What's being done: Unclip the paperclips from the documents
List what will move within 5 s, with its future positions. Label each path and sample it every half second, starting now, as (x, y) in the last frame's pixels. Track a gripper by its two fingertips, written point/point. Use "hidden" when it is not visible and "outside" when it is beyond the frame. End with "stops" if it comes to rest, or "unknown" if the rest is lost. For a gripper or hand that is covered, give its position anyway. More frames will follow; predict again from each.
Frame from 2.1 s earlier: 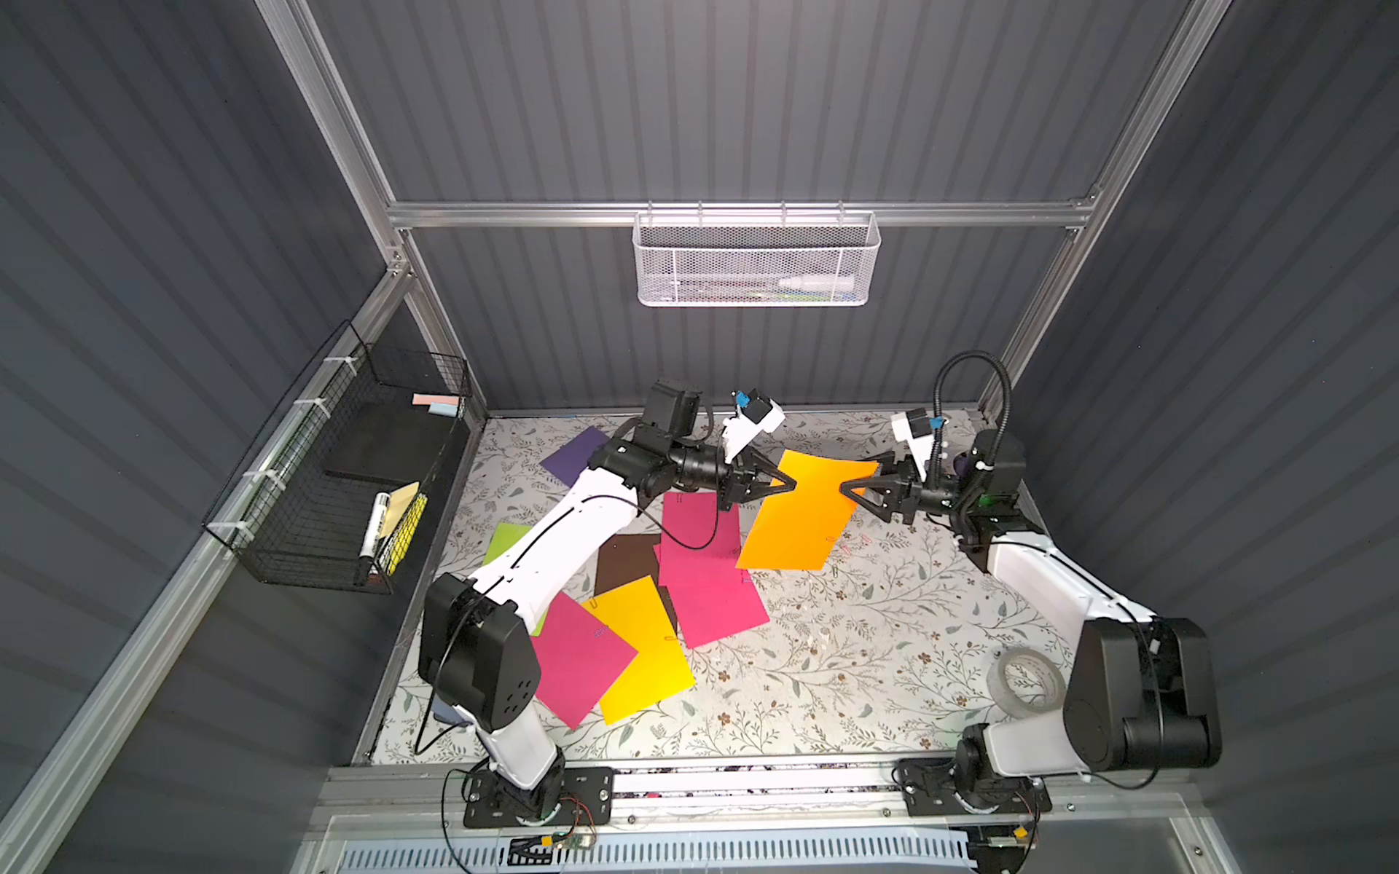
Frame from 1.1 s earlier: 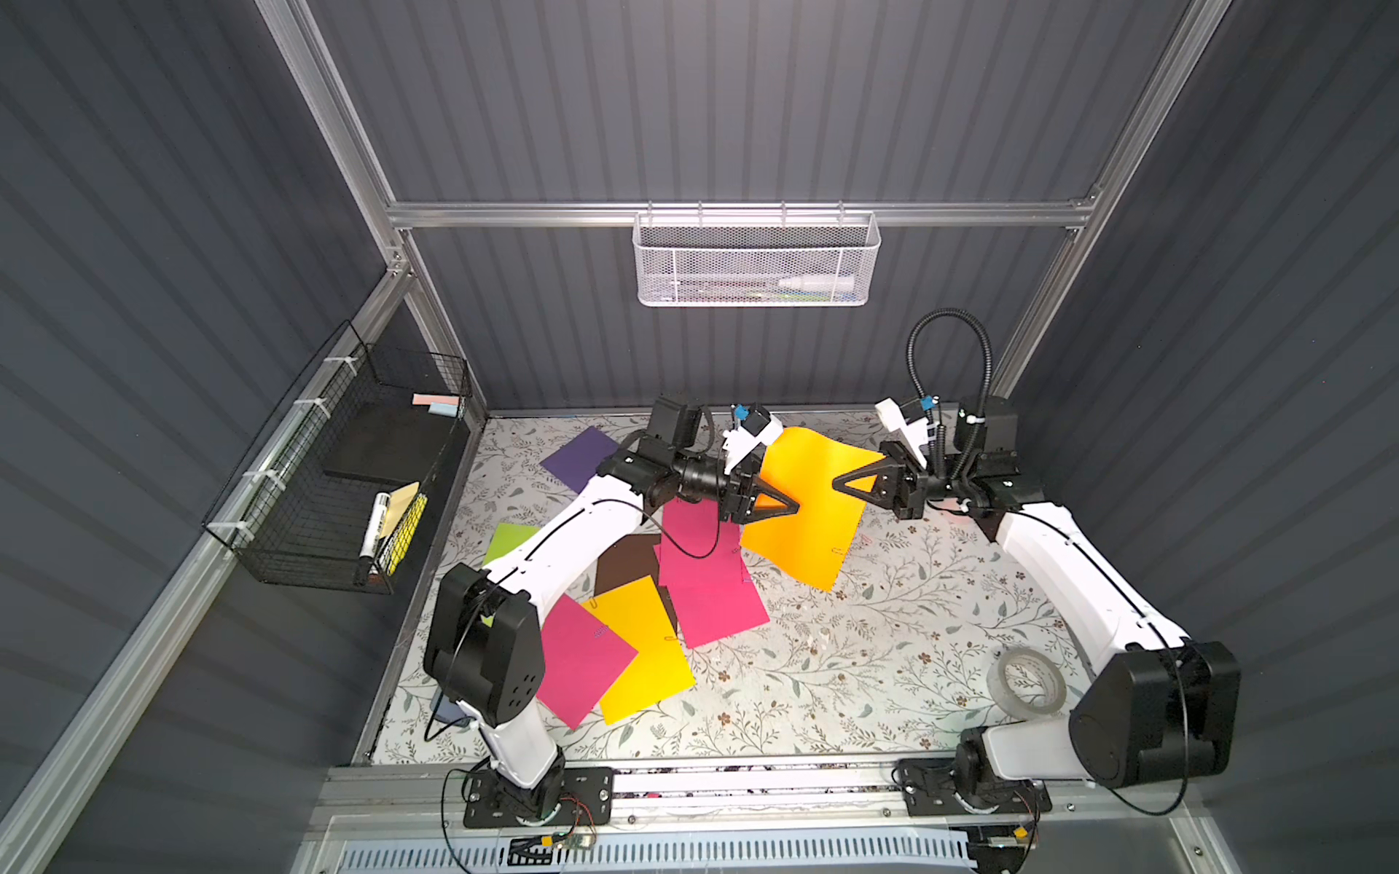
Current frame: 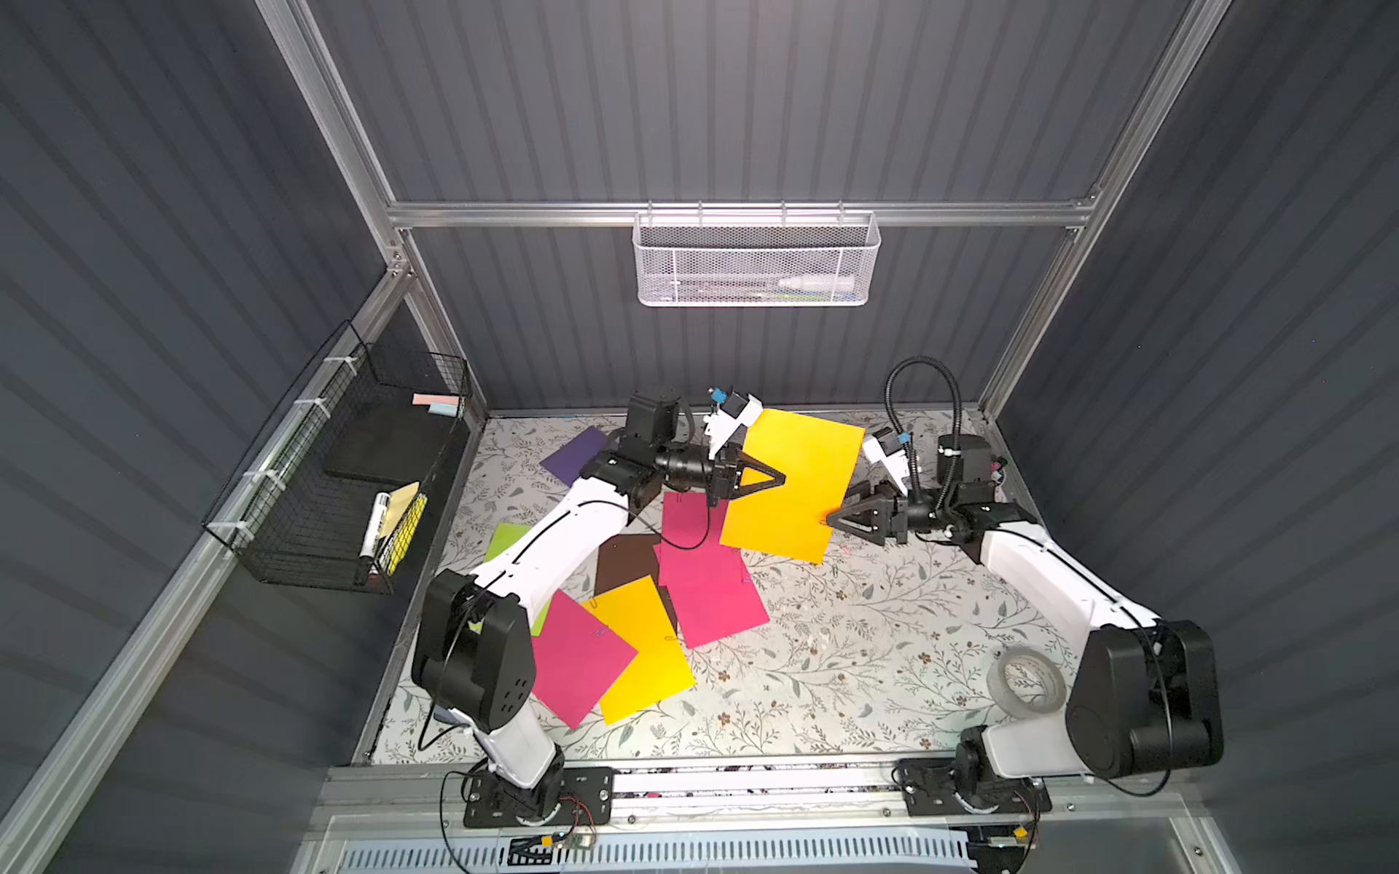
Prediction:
orange paper document: (794, 485) (790, 480) (787, 474) (783, 481) (783, 483) (783, 485) (777, 479) (768, 469) (694, 452) (625, 440) (611, 452)
robot's left gripper: (783, 480)/(783, 481) (778, 475)/(779, 475) (776, 472)/(777, 472) (774, 475)/(774, 475) (773, 475)/(773, 475) (772, 477)/(772, 477) (771, 479)/(771, 480) (761, 467)/(761, 467) (701, 419)/(702, 419) (607, 430)/(608, 430) (554, 449)/(582, 437)
robot's right gripper: (828, 519)/(822, 507) (821, 514)/(818, 507) (817, 516)/(816, 514) (821, 514)/(820, 513) (823, 516)/(823, 515) (824, 520)/(824, 519) (826, 519)/(826, 519) (833, 517)/(833, 517) (837, 541)/(838, 542) (849, 552)/(858, 556) (825, 548)/(850, 553)

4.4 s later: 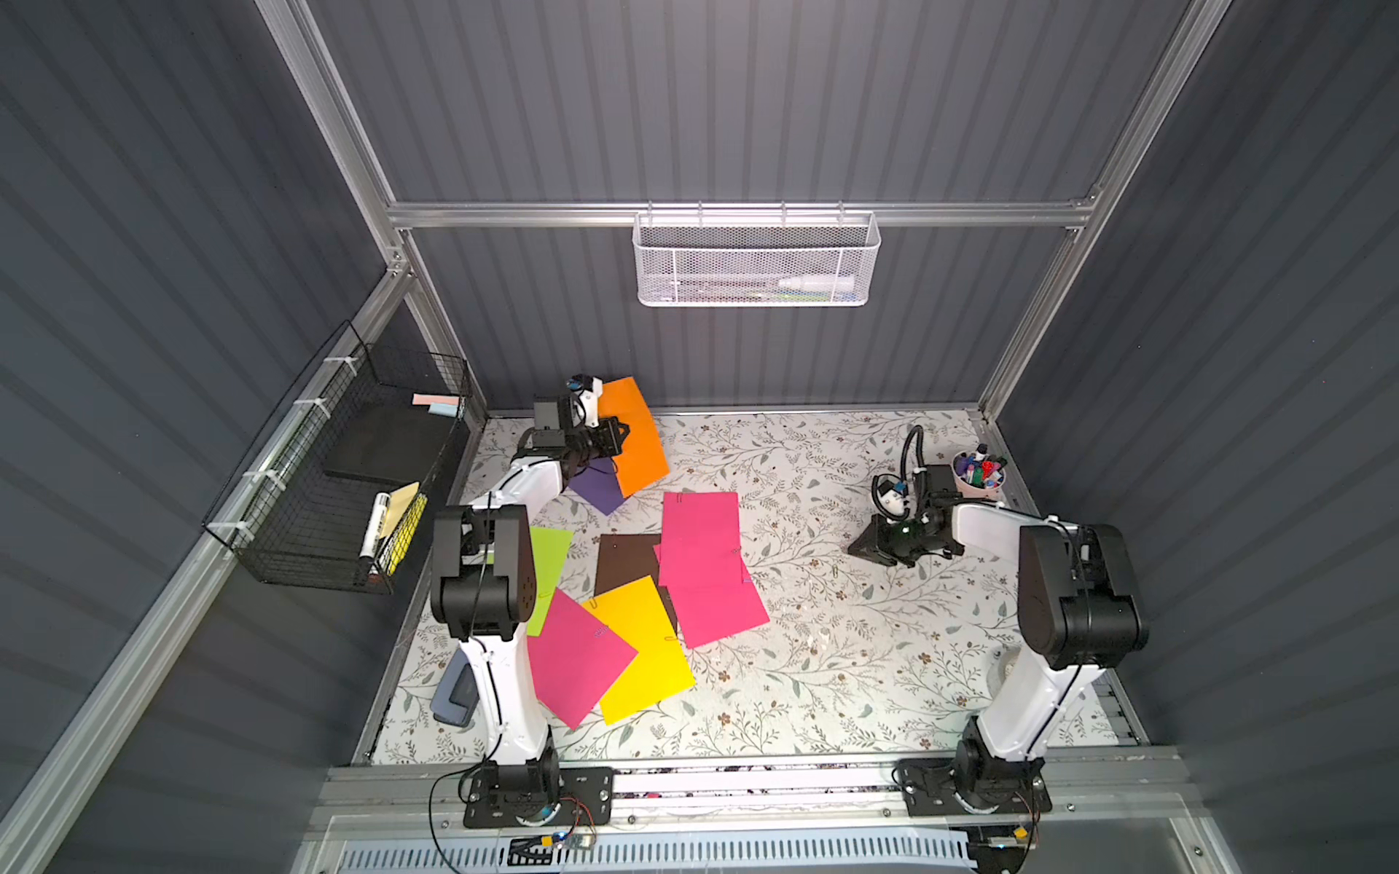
orange paper document: (627, 437) (614, 450) (600, 462) stops
pink paper document: (699, 538) (699, 538) (699, 538) (705, 544) (731, 567) (747, 580) (748, 581) (748, 581) (745, 579) (751, 579) (762, 567)
pink paper document: (710, 588) (710, 588) (710, 588) (714, 593) (739, 620) (754, 636) stops
robot's left gripper: (622, 426)/(622, 426) (568, 445)/(581, 439) (522, 444)/(564, 423) (562, 441)/(606, 425) (620, 441)/(663, 433) (699, 505)/(728, 506) (708, 544)/(732, 546) (708, 545)/(726, 547) (714, 544)/(729, 546) (722, 546)/(736, 548) (716, 543)/(747, 547)
robot's right gripper: (849, 551)/(852, 553) (835, 555)/(859, 561) (744, 540)/(766, 536) (702, 569)/(723, 558) (758, 626)/(780, 614) (780, 576)/(809, 575) (774, 565)/(804, 570) (766, 558)/(797, 564) (750, 553)/(779, 560) (740, 553)/(761, 559) (758, 545)/(764, 547)

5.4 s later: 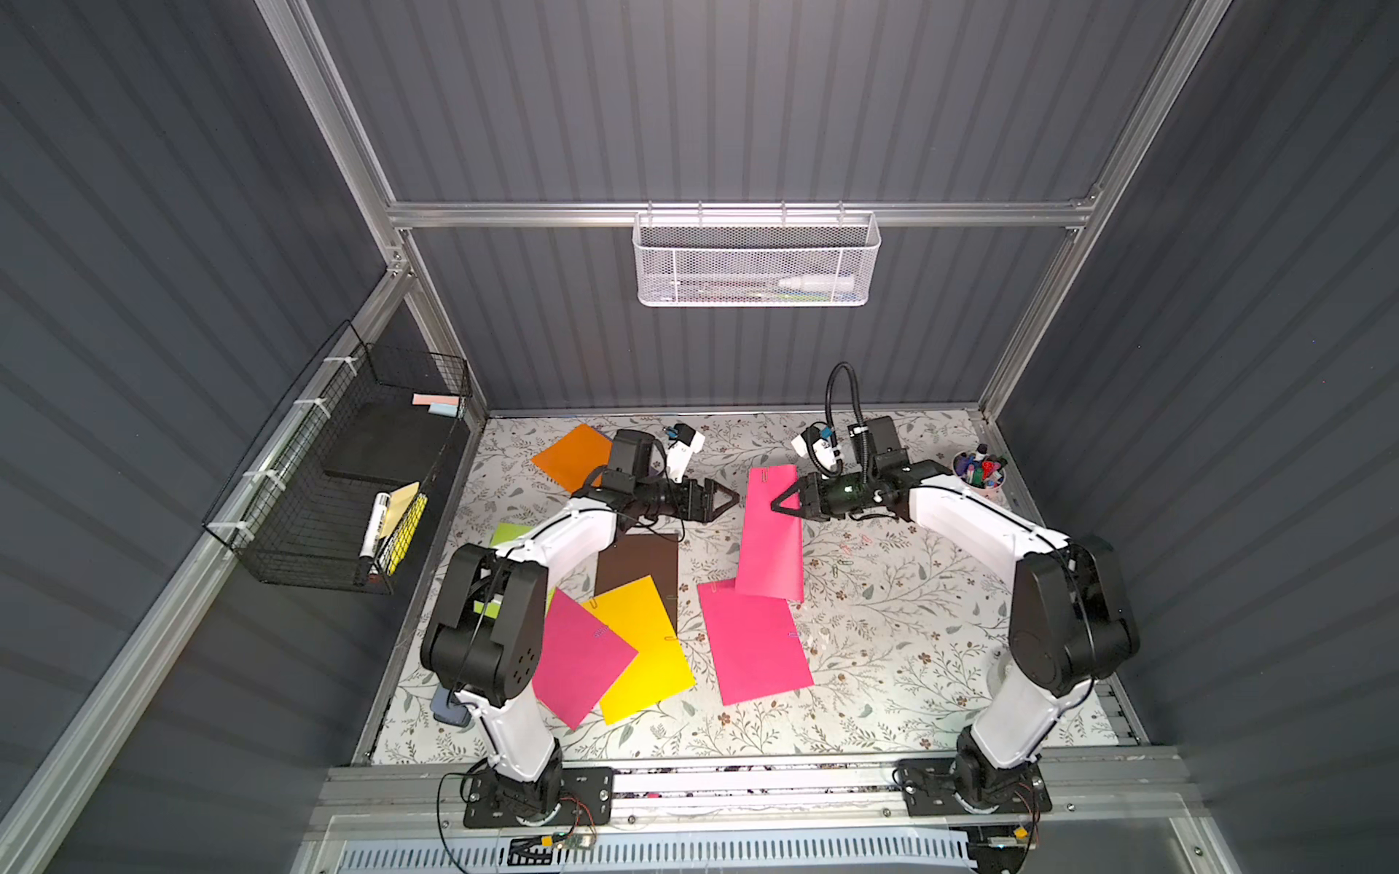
robot's left gripper: (708, 492)/(737, 498) (739, 504)/(750, 515) (744, 501)/(748, 507) (745, 505)/(745, 505) (743, 491)/(743, 492) (767, 524)/(767, 524) stops
robot's right gripper: (771, 507)/(776, 508) (765, 503)/(768, 503) (753, 513)/(756, 513) (748, 517)/(751, 518) (791, 520)/(810, 514) (803, 509)/(817, 489) (789, 501)/(790, 489) (783, 496)/(783, 487) (783, 495)/(784, 484) (785, 493)/(785, 482) (781, 502)/(780, 498)

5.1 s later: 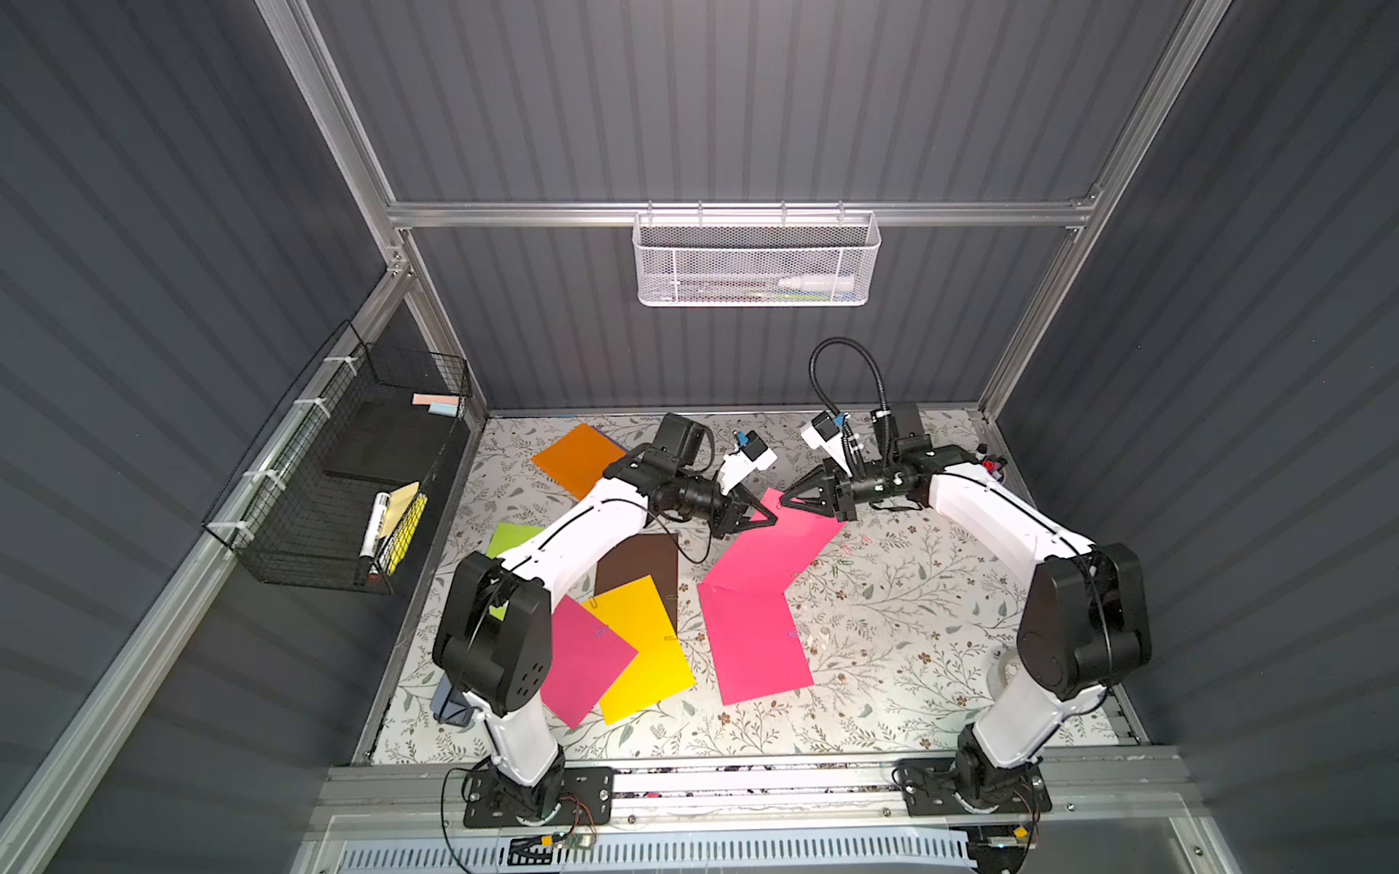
pink paper document: (774, 544) (778, 544) (780, 546) (781, 551) (774, 557) (775, 544) (772, 522) (771, 511) (776, 511) (781, 504) (782, 497)
robot's left gripper: (775, 520)/(775, 520) (775, 518)/(776, 518) (779, 519)/(779, 519) (781, 519)/(781, 519) (776, 531)/(776, 531) (779, 517)/(779, 517) (773, 500)/(773, 500) (767, 486)/(767, 486) (767, 487)/(768, 488) (770, 489)/(774, 506) (772, 504)/(772, 504)
robot's right gripper: (781, 502)/(780, 499) (783, 501)/(783, 500) (786, 500)/(786, 499) (788, 499)/(788, 497) (795, 487)/(795, 487) (839, 540)/(840, 540) (840, 545)/(860, 547) (821, 512)/(831, 499) (804, 491)/(804, 491) (807, 476)/(807, 476) (809, 476)/(806, 470)

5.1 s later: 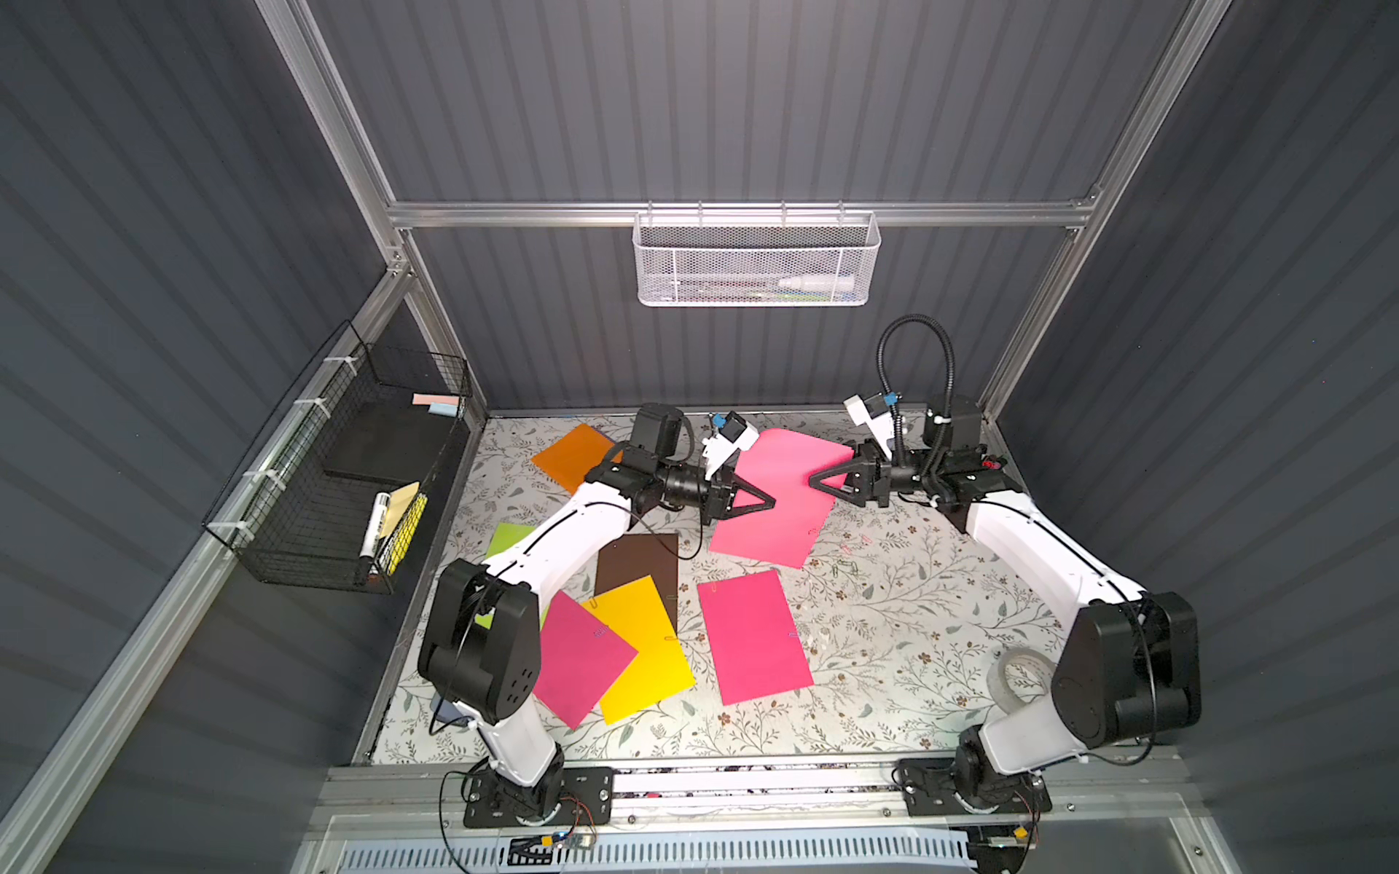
pink paper document: (783, 496) (769, 485) (767, 483) (769, 487) (766, 486) (751, 466) (712, 451) (638, 453) (602, 462) stops
robot's left gripper: (770, 501)/(770, 502) (763, 491)/(763, 491) (762, 491)/(762, 491) (761, 492)/(761, 492) (759, 495)/(759, 495) (753, 480)/(753, 480) (691, 440)/(691, 440) (608, 444)/(609, 444) (556, 453)/(587, 440) (539, 459)/(583, 440) (620, 462)/(665, 457)
robot's right gripper: (809, 480)/(806, 468) (811, 511)/(809, 502) (807, 515)/(805, 510) (807, 518)/(807, 518) (809, 522)/(809, 520) (818, 519)/(818, 519) (837, 565)/(838, 566) (844, 571)/(862, 577) (825, 568)/(853, 569) (742, 602)/(765, 593) (744, 603)/(769, 595)

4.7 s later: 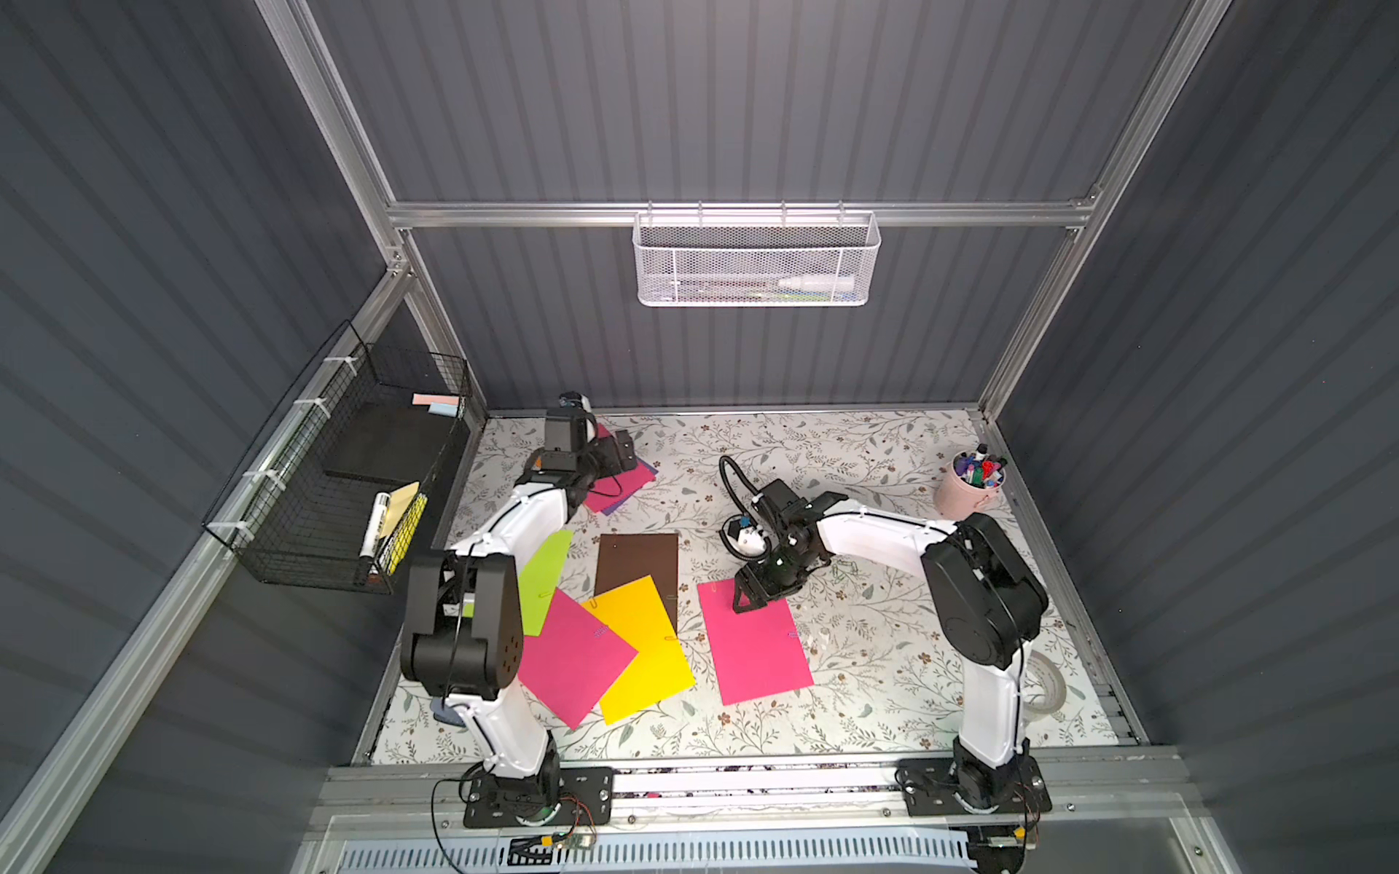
pink paper document: (754, 636) (774, 621) (780, 618) (782, 618) (783, 613) (784, 612) (782, 596) (777, 569) stops
robot's left gripper: (578, 452)/(624, 439) (670, 480)/(714, 482) (722, 550)/(755, 555) (741, 582)/(762, 586) (743, 585)/(761, 588) (749, 584)/(766, 587) (734, 555)/(763, 559) (752, 535)/(774, 540) stops
robot's right gripper: (736, 609)/(759, 599) (761, 596)/(788, 590) (784, 562)/(812, 562) (795, 588)/(826, 592) (790, 587)/(820, 593) (769, 584)/(789, 589) (779, 578)/(786, 580) (768, 539)/(775, 540) stops

